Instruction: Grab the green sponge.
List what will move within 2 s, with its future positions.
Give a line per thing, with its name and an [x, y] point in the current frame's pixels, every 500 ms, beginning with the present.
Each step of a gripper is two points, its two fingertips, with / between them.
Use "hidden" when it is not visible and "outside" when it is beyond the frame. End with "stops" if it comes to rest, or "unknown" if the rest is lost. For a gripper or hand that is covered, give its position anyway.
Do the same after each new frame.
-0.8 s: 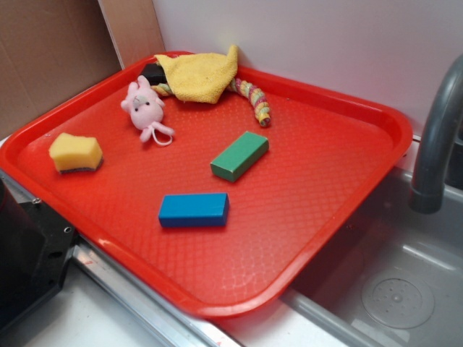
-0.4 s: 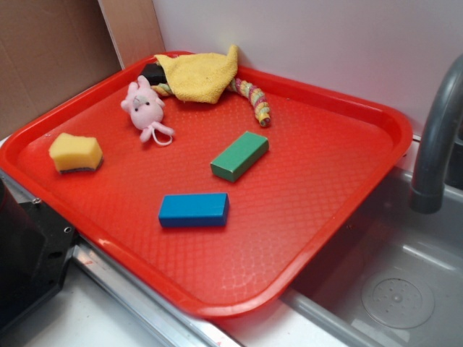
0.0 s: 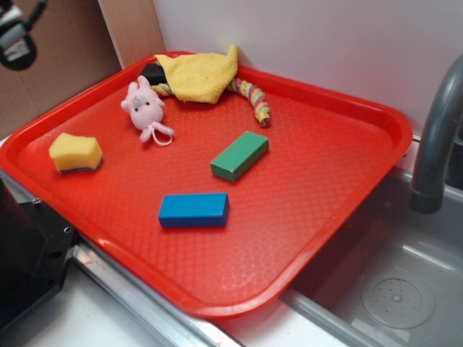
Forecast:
robot's right gripper: [3, 33]/[28, 58] [74, 87]/[79, 111] [134, 83]/[142, 110] [98, 90]/[101, 118] [84, 122]/[80, 150]

